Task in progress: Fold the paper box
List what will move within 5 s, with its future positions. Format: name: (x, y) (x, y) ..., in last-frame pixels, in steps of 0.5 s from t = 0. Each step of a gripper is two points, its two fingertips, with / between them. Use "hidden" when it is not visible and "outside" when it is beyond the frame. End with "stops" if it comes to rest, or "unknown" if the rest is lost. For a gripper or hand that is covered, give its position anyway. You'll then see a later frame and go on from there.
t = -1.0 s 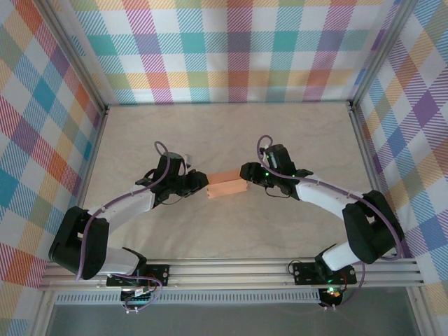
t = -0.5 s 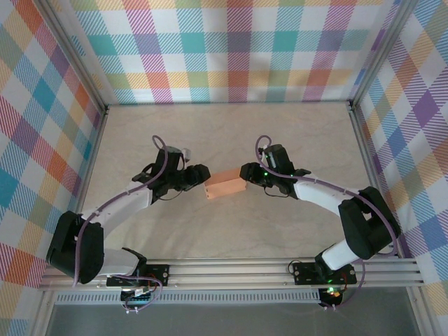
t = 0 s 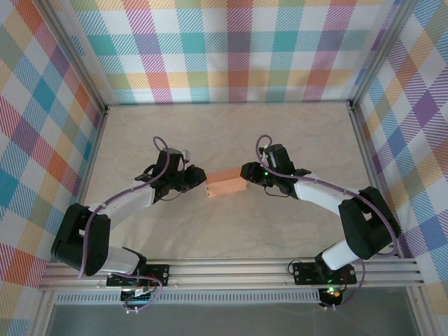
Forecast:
salmon-pink paper box: (226, 183) (227, 182) (227, 182) (227, 182) (227, 182) (227, 179) (223, 168) (218, 159) stops
robot's left gripper: (203, 179)/(205, 177) (204, 178)/(206, 177) (189, 174)/(208, 170) (196, 161)/(215, 173) (218, 168)/(224, 185) (219, 177)/(221, 186) (213, 165)/(217, 174) (210, 154)/(213, 163) (208, 155)/(217, 177) (166, 148)/(190, 159) (142, 165)/(168, 167)
robot's right gripper: (241, 173)/(248, 175) (243, 172)/(248, 173) (243, 169)/(257, 174) (249, 166)/(264, 174) (256, 169)/(270, 176) (258, 172)/(270, 179) (258, 172)/(271, 179) (259, 173)/(271, 180) (259, 173)/(272, 181) (267, 165)/(288, 171) (290, 169)/(314, 167)

